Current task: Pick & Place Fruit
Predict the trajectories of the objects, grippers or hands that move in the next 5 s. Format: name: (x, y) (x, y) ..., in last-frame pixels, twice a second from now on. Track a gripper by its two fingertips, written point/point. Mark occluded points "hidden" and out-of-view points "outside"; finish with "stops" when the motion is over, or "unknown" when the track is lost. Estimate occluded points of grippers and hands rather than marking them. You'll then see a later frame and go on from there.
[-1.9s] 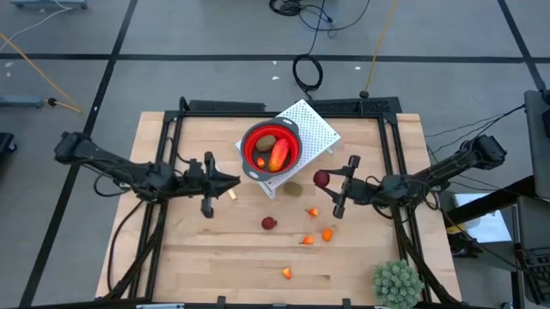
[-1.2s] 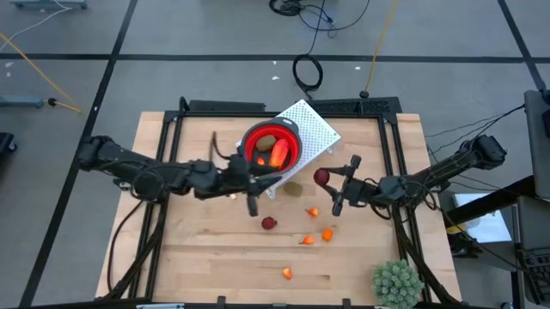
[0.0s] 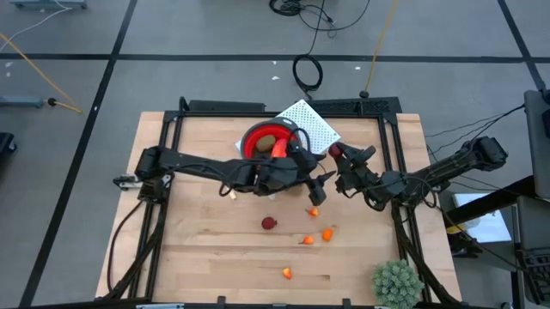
dark red plum: (336, 151) (333, 152) (332, 154) (329, 157) (327, 159) (327, 159) (327, 159) (324, 161) (321, 161) (321, 161) (319, 157)
robot's left gripper: (327, 155)/(335, 169) (326, 153)/(335, 167) (325, 154)/(334, 168) (321, 147)/(335, 169) (325, 153)/(335, 177) (324, 151)/(335, 175) (322, 146)/(334, 168) (322, 144)/(335, 165) (324, 148)/(333, 162) stops
robot's right gripper: (331, 150)/(336, 144) (329, 152)/(334, 146) (327, 154)/(332, 147) (324, 157)/(329, 150) (322, 159)/(327, 153) (322, 159)/(326, 153) (322, 160)/(326, 153) (320, 162)/(324, 155) (317, 163)/(321, 157) (317, 160)/(321, 154) (316, 161)/(323, 152)

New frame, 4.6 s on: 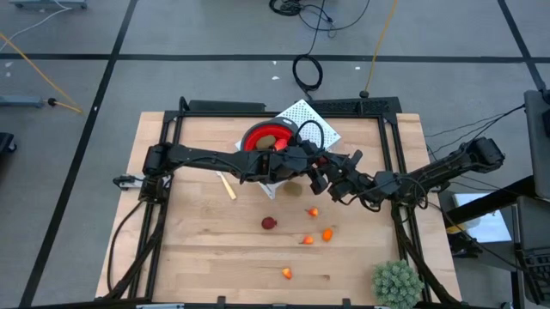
dark red plum: (321, 161) (318, 156) (316, 151) hidden hidden hidden hidden hidden hidden hidden hidden
robot's left gripper: (325, 150)/(331, 161) (324, 150)/(331, 161) (321, 145)/(328, 155) (303, 130)/(312, 140) (281, 137)/(290, 145) (266, 148)/(276, 155) (263, 148)/(273, 154) (262, 151)/(271, 157) (260, 151)/(269, 158) (259, 150)/(271, 160) (250, 138)/(264, 147)
robot's right gripper: (317, 161)/(321, 153) (316, 162)/(323, 151) (323, 163)/(332, 152) (331, 160)/(342, 149) (328, 162)/(332, 157) (320, 164)/(321, 164) (322, 160)/(322, 160) stops

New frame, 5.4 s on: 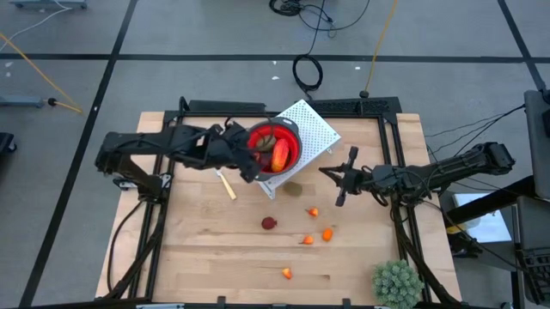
robot's left gripper: (245, 142)/(257, 155) (245, 156)/(255, 170) (245, 163)/(253, 178) (236, 167)/(242, 182) (221, 169)/(224, 183) (214, 169)/(215, 185) stops
robot's right gripper: (319, 168)/(319, 168) (317, 180)/(317, 180) (319, 204)/(319, 204) (319, 209)/(319, 209) (317, 219)/(317, 219) (321, 240)/(321, 240) (328, 244)/(326, 242) (333, 242)/(326, 233) (334, 243)/(324, 231) (331, 241)/(322, 230) (329, 239)/(324, 232)

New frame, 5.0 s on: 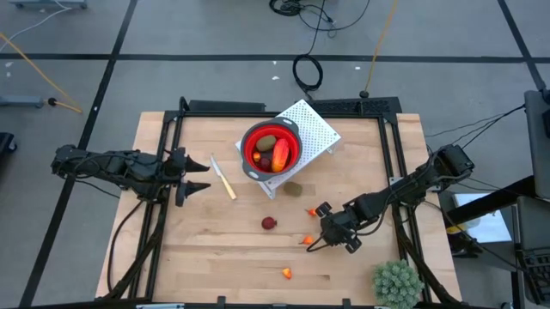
small orange fruit: hidden hidden (294, 230) (287, 219) (280, 208) (274, 198) (274, 194) (273, 189) (277, 166) (279, 151) (279, 153)
robot's left gripper: (211, 170)/(212, 185) (211, 169)/(212, 185) (212, 171)/(212, 187) (212, 176)/(210, 192) (212, 177)/(210, 193) (212, 177)/(210, 193) (212, 177)/(210, 193) (212, 176)/(211, 191) (213, 168)/(214, 181) (229, 170)/(231, 182) (240, 174)/(242, 186)
robot's right gripper: (329, 239)/(324, 232) (320, 241)/(316, 235) (291, 235)/(290, 228) (278, 218)/(278, 215) (274, 201)/(275, 202) (273, 200)/(274, 201) (274, 204)/(274, 198) (273, 193)/(273, 185) (277, 167)/(278, 159) (278, 153)/(281, 146) (278, 158)/(280, 151)

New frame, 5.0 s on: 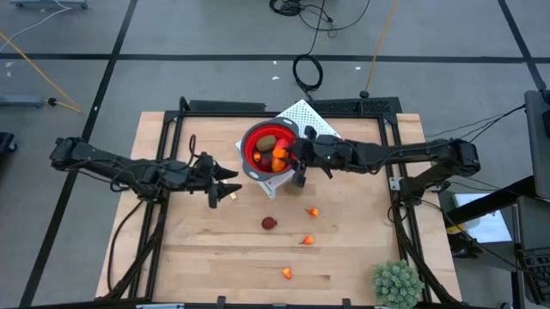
small orange fruit: (279, 153) (280, 151) (280, 150) (271, 161) (269, 170) (269, 170) (269, 168) (265, 167) stops
robot's left gripper: (240, 174)/(242, 185) (239, 171)/(242, 183) (241, 159)/(242, 170) (256, 152)/(258, 161) (266, 157)/(268, 163) (267, 157)/(268, 164) stops
robot's right gripper: (279, 157)/(281, 151) (281, 154)/(283, 148) (281, 155)/(282, 149) (271, 165)/(272, 158) (270, 174)/(270, 167) (270, 174)/(270, 167) (269, 172)/(269, 165) (264, 168)/(265, 161) stops

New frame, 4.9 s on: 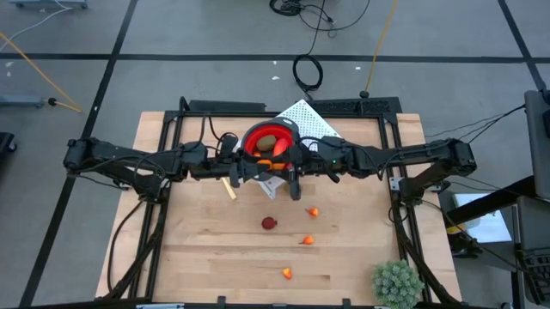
small orange fruit: (265, 165) (265, 165) (264, 159) (263, 152) (260, 148) (255, 143) (259, 148) (262, 149) stops
robot's left gripper: (270, 160)/(270, 165) (270, 160)/(270, 165) (270, 161)/(270, 166) (268, 151)/(270, 157) (263, 141)/(267, 149) (257, 138)/(263, 145) (262, 143)/(266, 150) (262, 143)/(267, 150) (262, 139)/(269, 149) (243, 128)/(248, 138) (239, 143)/(240, 146)
robot's right gripper: (264, 170)/(265, 162) (265, 173)/(265, 163) (270, 179)/(270, 163) (293, 180)/(293, 167) (302, 175)/(302, 172) (315, 173)/(315, 173) (328, 170)/(328, 170) (328, 167)/(328, 167) (329, 166)/(329, 166) (329, 166)/(329, 166) (328, 177)/(328, 176)

